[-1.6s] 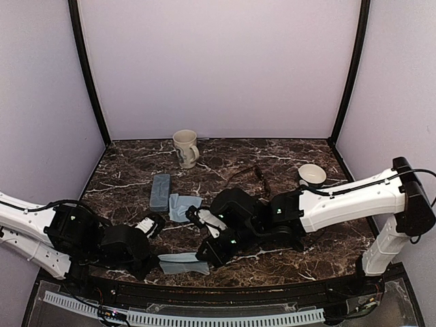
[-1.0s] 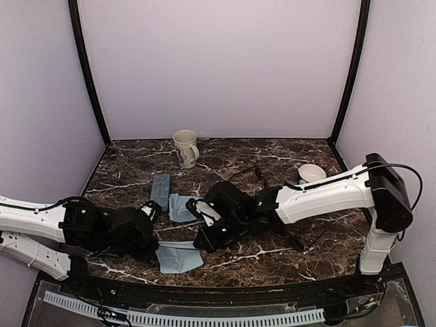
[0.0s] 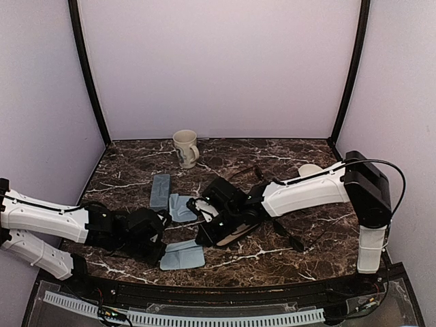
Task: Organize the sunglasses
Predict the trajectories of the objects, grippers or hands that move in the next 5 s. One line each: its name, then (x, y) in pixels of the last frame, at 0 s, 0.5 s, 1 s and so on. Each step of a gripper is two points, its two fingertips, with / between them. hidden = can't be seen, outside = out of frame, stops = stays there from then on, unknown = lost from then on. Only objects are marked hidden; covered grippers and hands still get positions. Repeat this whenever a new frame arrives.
robot's left gripper: (163, 252)/(163, 253) (164, 258)/(164, 258) (162, 264)/(163, 265) (159, 268)/(161, 269) (159, 264)/(163, 266) (155, 252)/(164, 255) (160, 253)/(167, 255) (160, 255)/(166, 257) (163, 256)/(166, 257) (164, 254)/(169, 256) (159, 249)/(169, 253)
robot's right gripper: (198, 242)/(198, 242) (200, 253)/(201, 252) (200, 257)/(200, 257) (202, 260)/(203, 260) (200, 264)/(206, 261) (199, 256)/(208, 252) (197, 250)/(206, 247) (196, 252)/(205, 249) (202, 250)/(205, 249) (206, 245)/(207, 244) (205, 246)/(207, 245)

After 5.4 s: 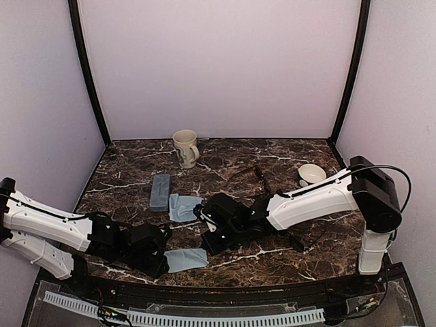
robot's left gripper: (160, 266)/(168, 269) (163, 268)/(170, 271) (167, 268)/(171, 270) (169, 270)/(171, 271) (167, 270)/(171, 272) (166, 272)/(167, 273) (165, 273)/(165, 273) (161, 270)/(168, 273) (163, 255)/(173, 259) stops
robot's right gripper: (203, 247)/(205, 246) (197, 250)/(200, 249) (198, 254)/(200, 253) (199, 254)/(201, 253) (199, 254)/(201, 253) (199, 254)/(201, 253) (200, 253)/(202, 252) (199, 254)/(203, 252) (195, 254)/(200, 251) (193, 260)/(198, 257) (194, 262)/(201, 258)

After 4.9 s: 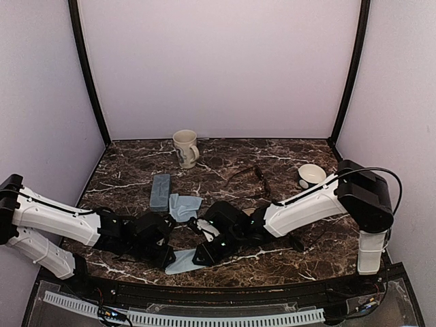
light blue cleaning cloth: (186, 261) (187, 260) (187, 260) (186, 260) (186, 260) (186, 260) (186, 260) (184, 259) (186, 251) (202, 242) (226, 232)
robot's left gripper: (165, 255)/(174, 259) (166, 255)/(174, 258) (165, 254)/(174, 257) (160, 249)/(173, 255) (159, 243)/(171, 248) (161, 249)/(171, 252) (165, 251)/(170, 253) (166, 253)/(167, 253) (169, 247)/(169, 247) (182, 233)/(182, 234) (216, 219)/(217, 219)
robot's right gripper: (194, 262)/(200, 258) (199, 261)/(207, 256) (208, 260)/(217, 255) (209, 253)/(217, 248) (200, 250)/(208, 245) (200, 249)/(206, 246) (201, 249)/(205, 246) (202, 248)/(203, 247) (201, 244)/(202, 244) (221, 235)/(221, 235) (249, 221)/(249, 221)

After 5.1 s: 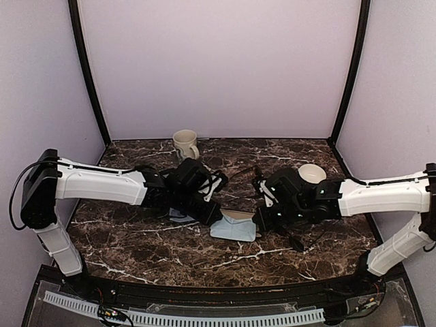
open black glasses case with tan lining: (238, 224) (238, 224) (238, 224) (238, 224) (238, 225) (238, 228) (235, 233) (238, 228) (239, 224) stops
robot's left gripper: (220, 217)/(221, 217) (224, 217)/(225, 217) (224, 218)/(224, 218) (222, 218)/(225, 220) (215, 214)/(227, 220) (214, 226)/(225, 234) (209, 238)/(219, 245) (213, 229)/(224, 237) (219, 220)/(231, 229) (215, 208)/(230, 218) (202, 205)/(220, 214)
robot's right gripper: (254, 219)/(254, 219) (260, 222)/(260, 222) (257, 225)/(258, 225) (257, 226)/(257, 226) (252, 223)/(260, 220) (248, 232)/(254, 230) (245, 241)/(251, 239) (250, 231)/(256, 229) (284, 215)/(294, 215) (287, 213)/(300, 212) (254, 190)/(274, 184)

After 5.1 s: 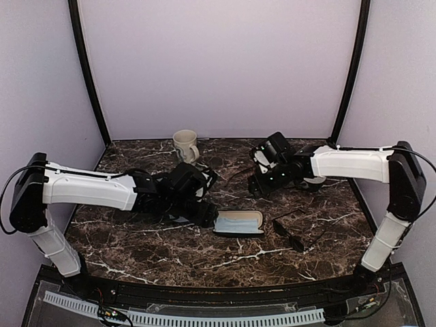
brown-framed sunglasses: (251, 181) (251, 181) (251, 181) (252, 181) (255, 183) (259, 179) (250, 167) (231, 184) (228, 186) stops
robot's left gripper: (199, 206)/(217, 215) (193, 208)/(211, 217) (193, 209)/(211, 218) (193, 209)/(211, 218) (193, 209)/(211, 217) (191, 209)/(209, 217) (193, 194)/(211, 200) (209, 190)/(225, 193) (216, 196)/(229, 198) (221, 197)/(228, 198) (221, 196)/(225, 197)
robot's right gripper: (250, 190)/(268, 182) (242, 194)/(257, 183) (242, 202)/(254, 190) (244, 201)/(250, 193) (244, 197)/(247, 194) (244, 183)/(245, 182) (234, 162)/(235, 161) (214, 172)/(215, 172) (211, 175)/(212, 175) (211, 175)/(212, 175) (208, 177)/(214, 176)

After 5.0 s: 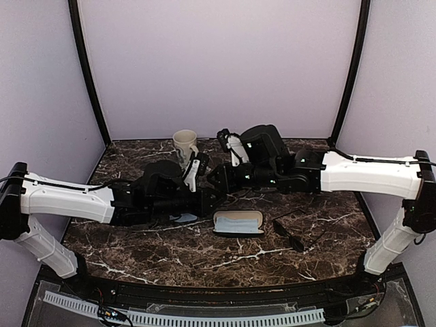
brown-framed sunglasses: (227, 186) (219, 182) (219, 181) (221, 187) (221, 188) (218, 191) (213, 197) (213, 195) stops
robot's left gripper: (220, 195)/(225, 196) (207, 189)/(211, 190) (206, 199)/(209, 200) (207, 202)/(210, 203) (206, 201)/(209, 203) (202, 204)/(205, 206) (191, 205)/(192, 205) (193, 203)/(193, 203) stops
robot's right gripper: (207, 179)/(215, 177) (215, 177)/(232, 173) (246, 148)/(260, 147) (221, 182)/(235, 177) (221, 195)/(236, 187) (235, 199)/(252, 182) (234, 218)/(248, 199) (228, 201)/(237, 195) (229, 204)/(233, 201) (232, 203)/(233, 202) (233, 203)/(233, 202)

